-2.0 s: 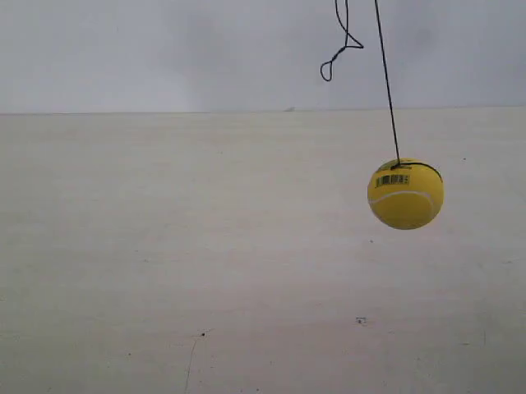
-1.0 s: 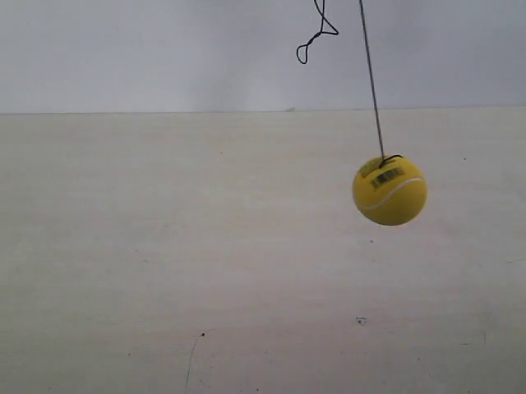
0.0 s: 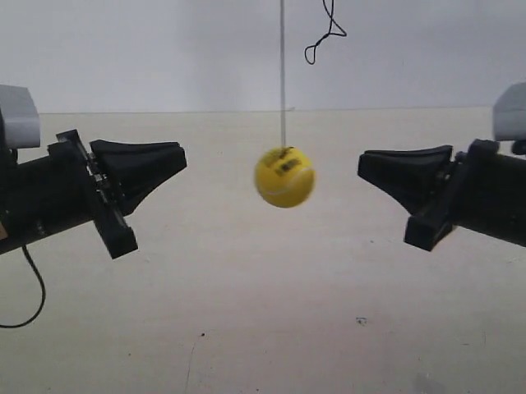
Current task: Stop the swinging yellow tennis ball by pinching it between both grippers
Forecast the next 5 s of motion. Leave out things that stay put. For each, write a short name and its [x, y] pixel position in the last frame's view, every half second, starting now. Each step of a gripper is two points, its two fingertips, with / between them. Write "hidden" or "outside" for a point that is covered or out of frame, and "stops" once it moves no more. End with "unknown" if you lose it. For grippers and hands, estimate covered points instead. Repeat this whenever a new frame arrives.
yellow tennis ball: [284, 177] [203, 179] [263, 195] [274, 182] [262, 170] [267, 162] [271, 161] [266, 165] [258, 169] [256, 171] [259, 175]
robot's left gripper: [187, 150]/[189, 152] [213, 165]/[214, 168] [216, 168]/[218, 171] [230, 193]/[231, 197] [229, 189]/[230, 193] [247, 188]/[249, 191] [251, 189]/[253, 192] [231, 171]/[232, 175] [229, 160]/[231, 163] [230, 160]/[231, 163] [234, 172]/[235, 176]
robot's right gripper: [353, 163]/[353, 163] [294, 180]/[294, 180] [290, 177]/[290, 177] [297, 188]/[297, 188] [286, 191]/[286, 191] [286, 184]/[286, 184] [288, 188]/[288, 188] [291, 186]/[291, 186] [285, 179]/[285, 179] stops

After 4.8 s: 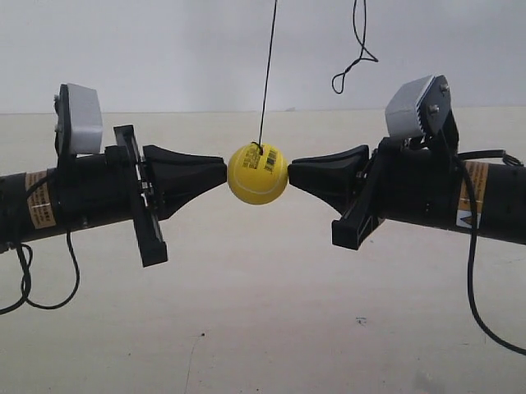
yellow tennis ball: [258, 174] [260, 177] [260, 183] [267, 196] [300, 232] [287, 228] [293, 211] [281, 213] [268, 218] [259, 224] [256, 234]
robot's left gripper: [233, 168]/[234, 172] [234, 174]/[236, 178] [234, 174]/[236, 178] [226, 171]/[227, 174] [249, 206]/[250, 210] [252, 217]/[253, 221] [244, 209]/[245, 213] [244, 210]/[245, 214] [243, 211]/[243, 214] stops
robot's right gripper: [285, 175]/[285, 175] [288, 177]/[288, 177] [288, 177]/[288, 177] [288, 173]/[288, 173] [285, 190]/[285, 190] [287, 193]/[287, 193] [303, 195]/[303, 195] [295, 202]/[295, 202] [292, 205]/[292, 205] [280, 216]/[280, 216] [278, 218]/[278, 218]

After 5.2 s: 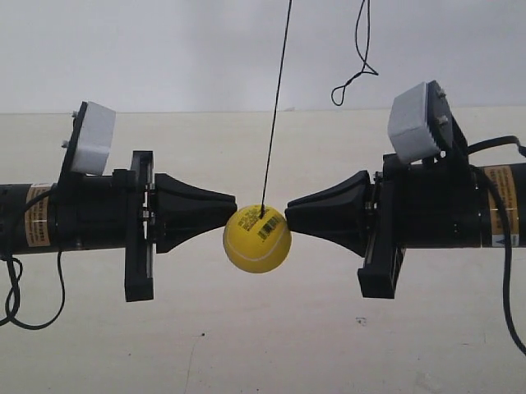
yellow tennis ball: [257, 239] [261, 237] [294, 214] [328, 196] [304, 211] [299, 204] [310, 188] [320, 213] [331, 265] [312, 225] [285, 212]
robot's left gripper: [242, 207]/[243, 211] [239, 212]/[240, 216] [232, 210]/[232, 214] [245, 228]/[246, 232] [245, 227]/[246, 231] [245, 227]/[246, 231] [245, 227]/[246, 231] [245, 227]/[246, 231] [245, 227]/[246, 231] [247, 228]/[247, 232] [267, 238]/[267, 243]
robot's right gripper: [281, 218]/[281, 218] [281, 220]/[281, 220] [285, 222]/[285, 222] [291, 222]/[291, 222] [291, 222]/[291, 222] [296, 222]/[296, 222] [327, 211]/[327, 211] [305, 204]/[305, 204] [299, 213]/[299, 213] [332, 214]/[332, 214] [311, 222]/[311, 222]

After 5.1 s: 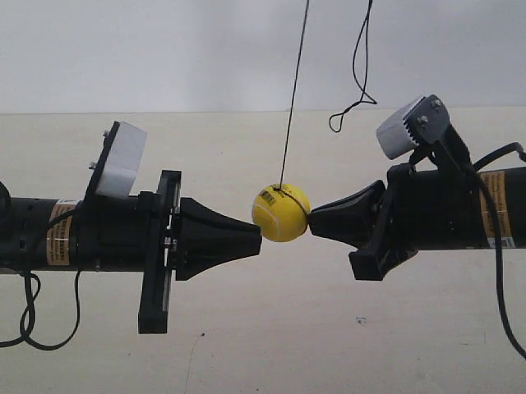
yellow tennis ball: [281, 213] [279, 227] [283, 217] [292, 210] [304, 208] [318, 204] [337, 194] [349, 190] [311, 225] [287, 243] [293, 231]
robot's left gripper: [267, 238]/[267, 243] [267, 238]/[267, 243] [267, 240]/[267, 245] [267, 240]/[267, 245] [267, 241]/[267, 245] [267, 241]/[267, 245] [267, 241]/[267, 245] [267, 241]/[267, 245] [270, 261]/[270, 266] stops
robot's right gripper: [307, 223]/[307, 223] [308, 225]/[308, 225] [304, 227]/[304, 227] [304, 227]/[304, 227] [304, 227]/[304, 227] [304, 227]/[304, 227] [326, 226]/[326, 226] [345, 224]/[345, 224] [299, 230]/[299, 230] [296, 234]/[296, 234] [316, 240]/[316, 240]

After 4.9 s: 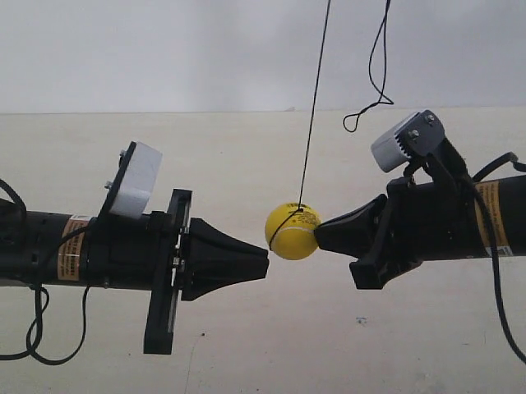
yellow tennis ball: [293, 231] [287, 231] [283, 231] [282, 232] [282, 234] [282, 234] [282, 236] [281, 237] [281, 237] [313, 257] [360, 281]
robot's left gripper: [274, 262]/[274, 266] [274, 260]/[274, 264] [274, 260]/[274, 265] [274, 248]/[274, 252] [272, 226]/[273, 231] [265, 225]/[266, 229] [265, 225]/[266, 229] [265, 225]/[266, 229] [267, 225]/[268, 229] [255, 205]/[257, 208] [259, 215]/[261, 219]
robot's right gripper: [316, 238]/[316, 238] [314, 237]/[314, 237] [307, 231]/[307, 231] [302, 233]/[302, 233] [304, 233]/[304, 233] [305, 233]/[305, 233] [305, 233]/[305, 233] [305, 233]/[305, 233] [305, 234]/[305, 234] [322, 215]/[322, 215] [346, 216]/[346, 216]

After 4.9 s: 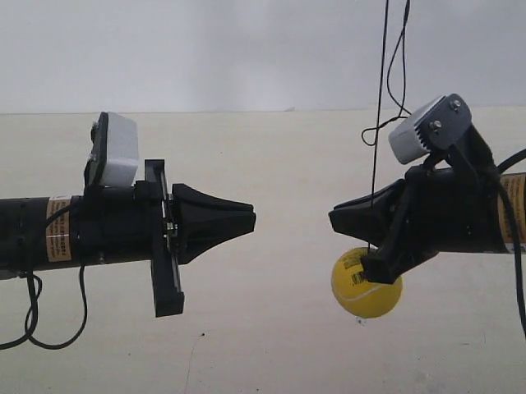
yellow tennis ball: [367, 282] [335, 273] [315, 280] [316, 286] [310, 277] [307, 272] [308, 272] [330, 272] [330, 274] [329, 280] [316, 289]
robot's left gripper: [259, 215]/[260, 218] [260, 214]/[261, 218] [263, 220]/[264, 224] [272, 239]/[273, 243] [283, 255]/[284, 259] [282, 257]/[283, 261] [282, 258]/[283, 262] [273, 250]/[274, 254] stops
robot's right gripper: [333, 219]/[333, 219] [331, 226]/[331, 226] [310, 245]/[310, 245] [310, 245]/[310, 245] [328, 241]/[328, 241] [322, 252]/[322, 252] [323, 252]/[323, 252] [350, 249]/[350, 249] [338, 250]/[338, 250] [330, 251]/[330, 251] [320, 253]/[320, 253]

